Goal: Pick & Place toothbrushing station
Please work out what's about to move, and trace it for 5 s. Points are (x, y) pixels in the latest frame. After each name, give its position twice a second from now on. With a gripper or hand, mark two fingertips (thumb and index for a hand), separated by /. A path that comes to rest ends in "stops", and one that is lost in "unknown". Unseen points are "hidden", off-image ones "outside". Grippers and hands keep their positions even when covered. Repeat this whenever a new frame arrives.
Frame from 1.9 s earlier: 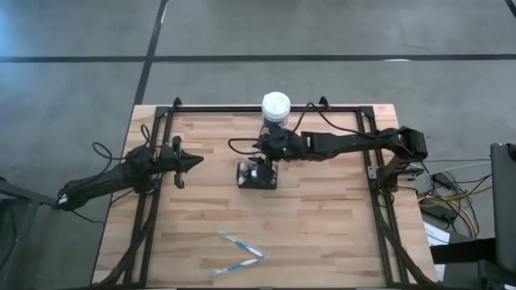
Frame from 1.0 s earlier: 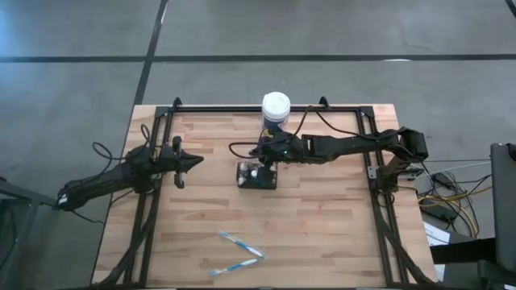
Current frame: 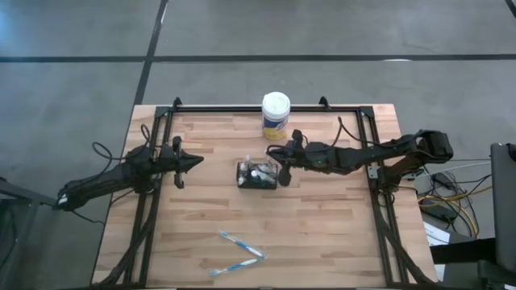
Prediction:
robot's right gripper: (267, 152)/(267, 152) (267, 156)/(267, 156) (266, 160)/(269, 152) (276, 159)/(279, 146) (312, 160)/(312, 157) (329, 160)/(329, 160) (331, 160)/(331, 160) (329, 162)/(329, 162) stops

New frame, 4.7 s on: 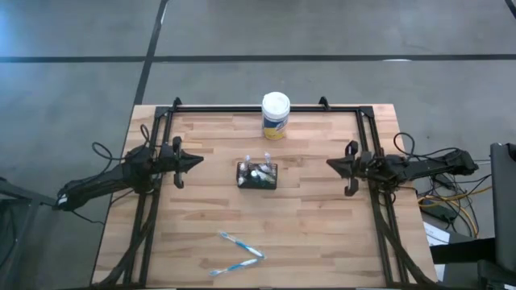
blue and white toothbrush: (242, 245) (242, 245) (242, 245) (242, 245) (242, 245) (242, 245) (242, 245) (242, 245) (241, 244) (240, 239) (253, 213)
robot's right gripper: (326, 162)/(326, 161) (326, 162)/(326, 162) (325, 159)/(325, 159) (311, 166)/(311, 165) (274, 206)/(274, 206) (246, 232)/(246, 230) (239, 249)/(240, 239) (234, 247)/(235, 238) (238, 243)/(239, 238) (241, 233)/(241, 233) (257, 210)/(257, 210)

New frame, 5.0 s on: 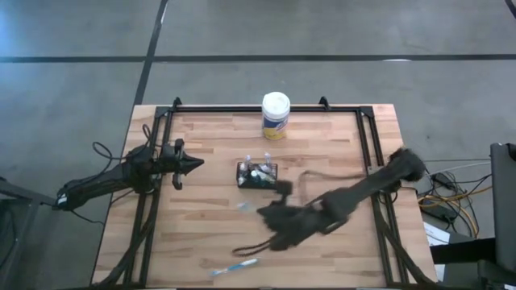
blue and white toothbrush: (253, 213) (297, 188) (332, 167) (335, 167) (337, 167) (338, 166) (323, 164) (289, 166) (271, 167) (268, 170) (265, 172)
robot's right gripper: (257, 210)/(257, 210) (309, 179)/(309, 179) (330, 170)/(330, 170) (335, 169)/(335, 169) (336, 170)/(336, 169) (340, 166)/(340, 165) (326, 163)/(326, 163) (284, 163)/(284, 163) (273, 169)/(273, 168) (269, 168)/(269, 168) (268, 170)/(268, 170)

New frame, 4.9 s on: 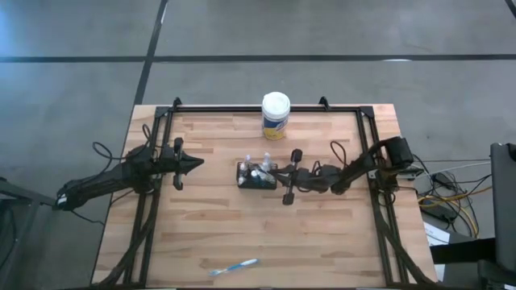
robot's left gripper: (203, 162)/(203, 162) (203, 162)/(203, 162) (203, 162)/(203, 162) (203, 162)/(203, 162) (203, 162)/(203, 162) (203, 161)/(203, 162) (203, 161)/(203, 162) (202, 168)/(202, 168) (201, 178)/(201, 178) (207, 176)/(207, 176) (207, 174)/(207, 175)
robot's right gripper: (268, 170)/(268, 170) (266, 174)/(267, 174) (268, 175)/(268, 174) (269, 175)/(269, 175) (269, 179)/(271, 172) (295, 171)/(296, 164) (328, 162)/(328, 162) (330, 163)/(330, 163) (323, 171)/(323, 171) (295, 202)/(295, 202) (248, 246)/(248, 246)

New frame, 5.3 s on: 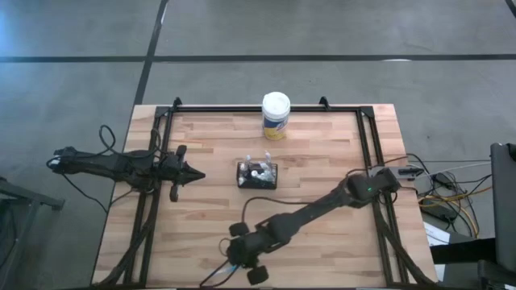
blue and white toothbrush: (234, 267) (234, 267) (234, 267) (229, 263) (223, 249) (233, 215) (243, 182) (241, 172) (241, 172) (241, 172) (231, 172)
robot's left gripper: (207, 176)/(207, 177) (207, 177)/(207, 177) (208, 178)/(207, 179) (208, 178)/(208, 178) (204, 178)/(203, 178) (202, 171)/(202, 171) (214, 164)/(213, 177) (229, 161)/(227, 181) (234, 162)/(233, 182) (237, 169)/(236, 176) (230, 168)/(230, 170)
robot's right gripper: (236, 264)/(235, 260) (242, 273)/(238, 262) (246, 270)/(244, 260) (244, 260)/(243, 259) (236, 244)/(235, 243) (246, 206)/(245, 205) (247, 180)/(247, 179) (244, 173)/(243, 173) (243, 173)/(243, 172) (243, 173)/(243, 172) (249, 174)/(248, 168)

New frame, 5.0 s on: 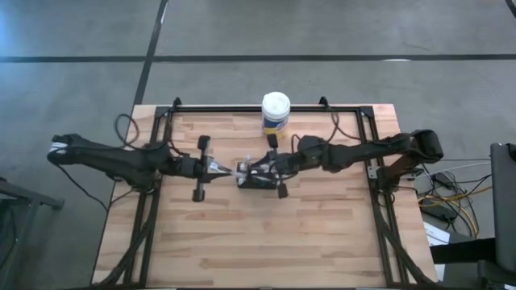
blue and white toothbrush: (231, 172) (195, 156) (181, 159) (189, 165) (194, 168) (192, 164) (198, 159) (222, 165) (236, 169) (242, 171) (244, 172)
human hand: outside outside outside outside outside outside outside (111, 86)/(115, 85) (135, 54)/(139, 53) (150, 14)/(153, 14) outside
robot's left gripper: (230, 168)/(230, 170) (201, 154)/(201, 156) (189, 160)/(189, 161) (195, 166)/(195, 167) (198, 169)/(198, 171) (196, 165)/(196, 166) (209, 161)/(209, 162) (232, 170)/(231, 172) (239, 166)/(239, 167) (246, 170)/(246, 171) (249, 173)/(249, 174)
robot's right gripper: (249, 174)/(248, 168) (293, 156)/(292, 150) (328, 156)/(328, 156) (336, 158)/(336, 158) (335, 159)/(335, 159) stops

